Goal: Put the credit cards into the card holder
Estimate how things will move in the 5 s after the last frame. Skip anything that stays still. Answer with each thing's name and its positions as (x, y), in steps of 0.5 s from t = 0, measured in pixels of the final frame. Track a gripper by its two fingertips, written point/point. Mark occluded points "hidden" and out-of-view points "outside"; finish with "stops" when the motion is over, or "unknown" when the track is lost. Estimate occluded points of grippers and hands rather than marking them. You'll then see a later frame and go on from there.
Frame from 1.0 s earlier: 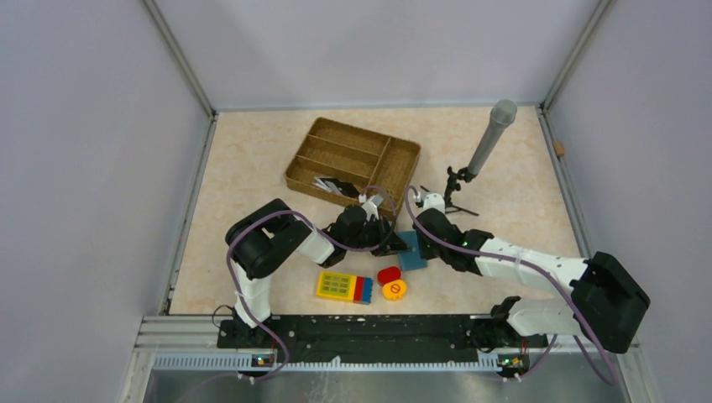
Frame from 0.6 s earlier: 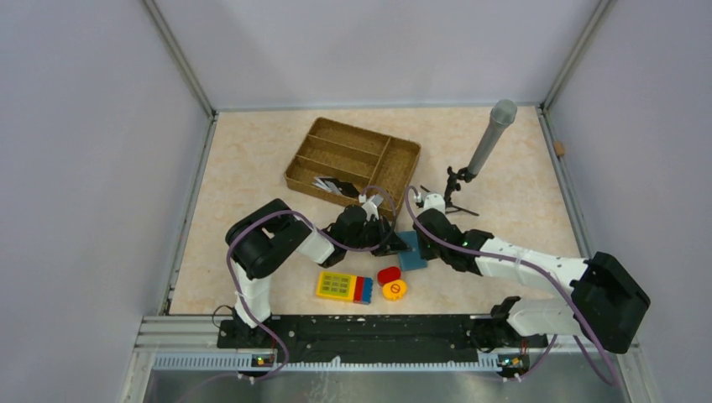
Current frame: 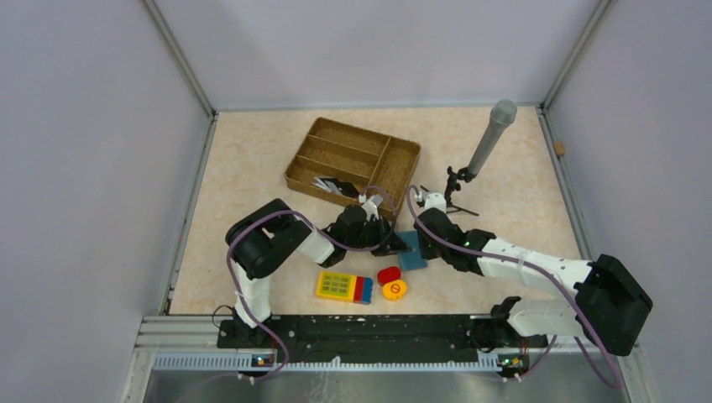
robot's right gripper: (420, 244)/(424, 243) (422, 244)/(422, 244) (415, 246)/(415, 246) (415, 246)/(415, 246) (415, 247)/(415, 247) (414, 248)/(414, 248) (415, 248)/(415, 248) (412, 243)/(412, 243) (415, 246)/(415, 246) (412, 248)/(412, 248) (408, 250)/(408, 250)

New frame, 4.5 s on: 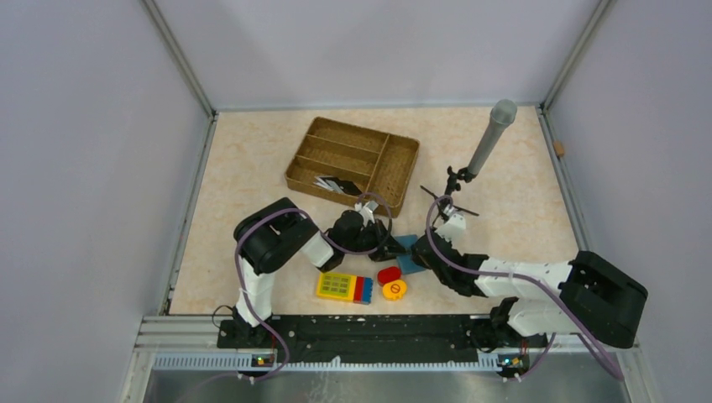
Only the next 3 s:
robot's left gripper: (408, 253)/(409, 252) (406, 254)/(406, 253) (406, 258)/(407, 257) (402, 250)/(403, 249) (387, 246)/(399, 241) (331, 230)/(356, 222) (251, 194)/(285, 185)
robot's right gripper: (412, 248)/(412, 248) (408, 250)/(408, 250) (410, 254)/(410, 254) (415, 255)/(419, 255) (412, 249)/(418, 249) (426, 233)/(448, 235) (472, 211)/(500, 220)

